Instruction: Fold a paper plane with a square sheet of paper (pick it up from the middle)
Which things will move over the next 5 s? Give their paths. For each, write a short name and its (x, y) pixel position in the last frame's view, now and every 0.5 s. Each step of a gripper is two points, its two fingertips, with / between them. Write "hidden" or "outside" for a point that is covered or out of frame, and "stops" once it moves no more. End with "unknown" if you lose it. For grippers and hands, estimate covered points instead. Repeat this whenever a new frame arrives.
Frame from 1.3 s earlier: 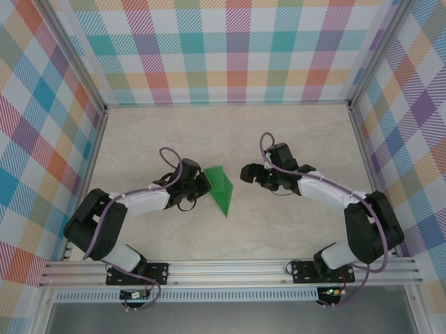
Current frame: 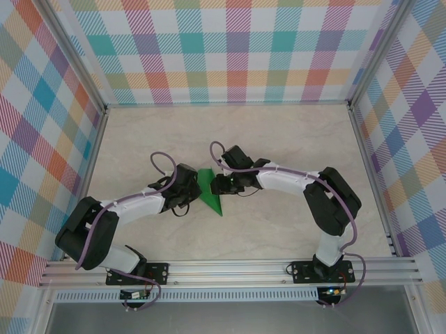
green paper plane: (209, 189) (209, 189) (210, 189) (211, 189) (211, 189) (212, 190) (213, 189) (220, 186) (229, 184) (230, 181) (231, 165)
robot's left gripper: (195, 191)/(195, 191) (195, 192)/(195, 192) (197, 192)/(197, 192) (197, 192)/(197, 192) (197, 192)/(197, 192) (198, 193)/(198, 193) (198, 193)/(199, 192) (181, 192)/(197, 183) (173, 196)/(194, 184) stops
robot's right gripper: (213, 191)/(219, 190) (212, 190)/(219, 190) (214, 190)/(219, 190) (213, 190)/(219, 190) (214, 196)/(221, 195) (212, 200)/(220, 199) (212, 201)/(220, 200) (225, 195)/(227, 195) (232, 192)/(235, 192) (234, 192)/(235, 192) (230, 171)/(231, 171)

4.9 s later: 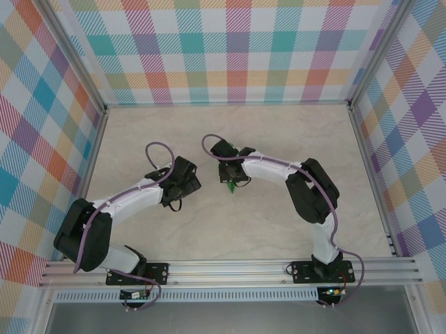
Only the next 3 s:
green paper plane: (231, 166) (230, 163) (230, 160) stops
robot's left gripper: (170, 196)/(192, 184) (169, 195)/(191, 183) (164, 184)/(186, 172) (128, 166)/(153, 153) (119, 183)/(143, 173) (134, 170)/(158, 166) (140, 169)/(163, 166)
robot's right gripper: (231, 176)/(232, 176) (229, 167)/(232, 167) (222, 159)/(237, 160) (259, 132)/(286, 134) (305, 163)/(330, 167) (298, 159)/(322, 161) (296, 160)/(319, 161)

